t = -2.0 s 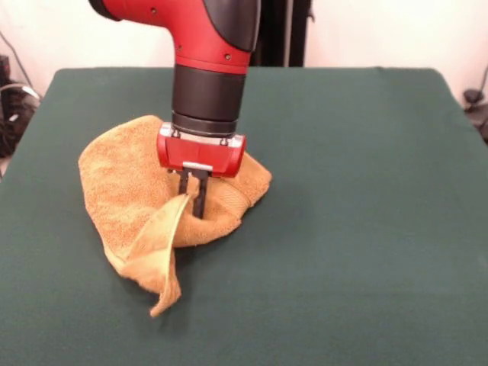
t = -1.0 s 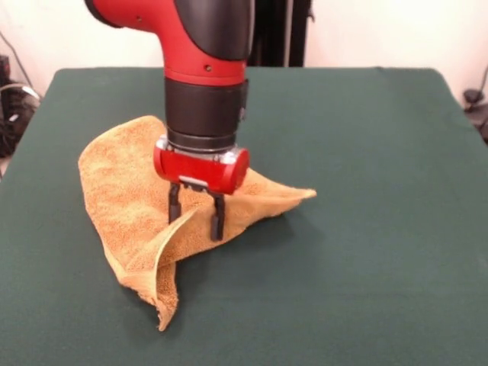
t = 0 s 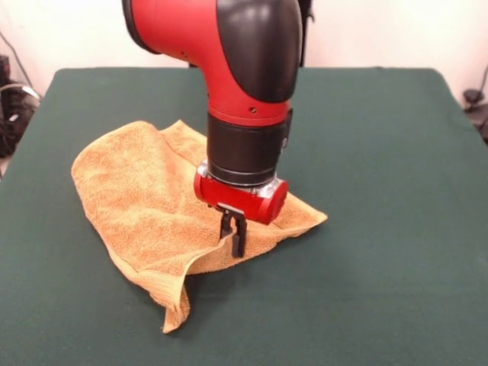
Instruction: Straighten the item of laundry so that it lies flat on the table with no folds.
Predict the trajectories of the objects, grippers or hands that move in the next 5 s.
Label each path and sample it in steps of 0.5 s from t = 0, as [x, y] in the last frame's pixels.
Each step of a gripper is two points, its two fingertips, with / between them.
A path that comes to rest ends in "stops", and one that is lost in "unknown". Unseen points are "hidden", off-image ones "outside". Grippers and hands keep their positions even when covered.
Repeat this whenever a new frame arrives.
orange towel: [172, 208] [172, 210] [219, 237] [257, 258] [277, 255] [284, 236] [282, 221] [276, 217] [266, 226] [286, 242] [288, 245]
gripper: [230, 255]/[230, 255] [236, 260]/[236, 260] [304, 279]/[304, 279] [359, 296]/[359, 296] [378, 255]/[378, 255] [362, 182]/[362, 182] [323, 153]/[323, 153] [302, 153]/[302, 153] [264, 224]/[264, 224] [346, 250]/[346, 250] [389, 229]/[389, 229]

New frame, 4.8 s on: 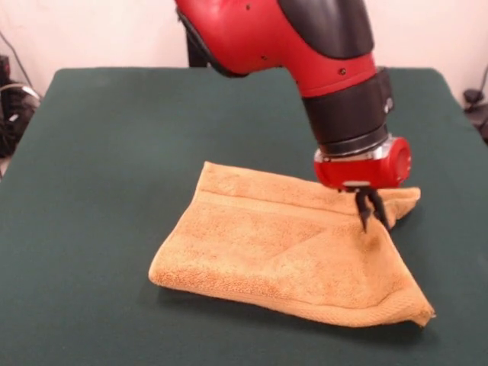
orange towel: [288, 246] [288, 244] [287, 242] [287, 240] [284, 241] [286, 244] [294, 250] [297, 253] stops
gripper: [381, 235]/[381, 235] [377, 224]/[377, 224] [374, 218]/[374, 218] [353, 209]/[353, 209] [346, 210]/[318, 205] [336, 203]/[307, 197] [291, 148]/[263, 147] [243, 135]/[218, 136] [287, 157]/[259, 156] [284, 172]/[258, 168] [226, 171]/[202, 163]

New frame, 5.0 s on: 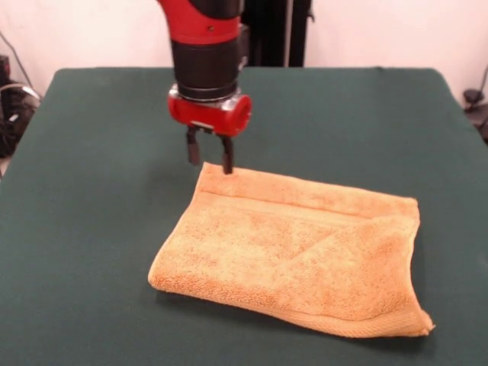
gripper: [226, 171]/[202, 163] [195, 180]/[172, 171] [186, 202]/[165, 193] [186, 203]/[165, 194] [191, 202]/[170, 194] [206, 208]/[184, 202] [238, 223]/[214, 218] [240, 231]/[215, 225] [240, 232]/[215, 225] [238, 231]/[214, 223] [240, 218]/[217, 210]

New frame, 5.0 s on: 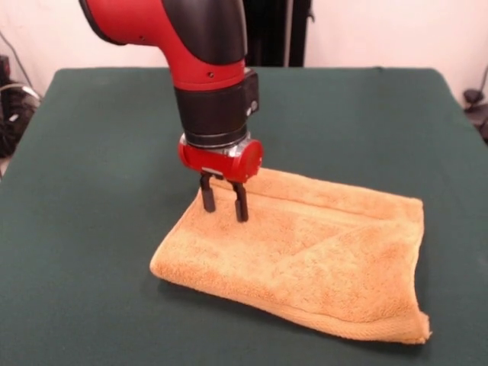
orange towel: [301, 250] [301, 240] [299, 231] [298, 228] [298, 227] [299, 228] [302, 231] [319, 235] [338, 237] [359, 234] [359, 234]
gripper: [240, 218]/[217, 209] [251, 194]/[229, 187] [252, 182]/[231, 175] [257, 176]/[237, 169] [256, 178]/[238, 172] [259, 179]/[242, 173] [270, 182]/[252, 176] [313, 186]/[292, 182] [352, 183]/[329, 181] [391, 158]/[369, 155] [417, 107]/[395, 102]

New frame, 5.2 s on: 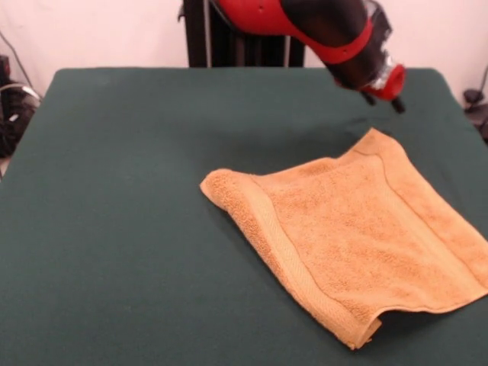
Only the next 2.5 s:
gripper: [410, 106]/[389, 100] [370, 127]/[351, 118] [325, 139]/[309, 128] [263, 136]/[250, 124] [244, 138]/[233, 127] [259, 159]/[246, 149]

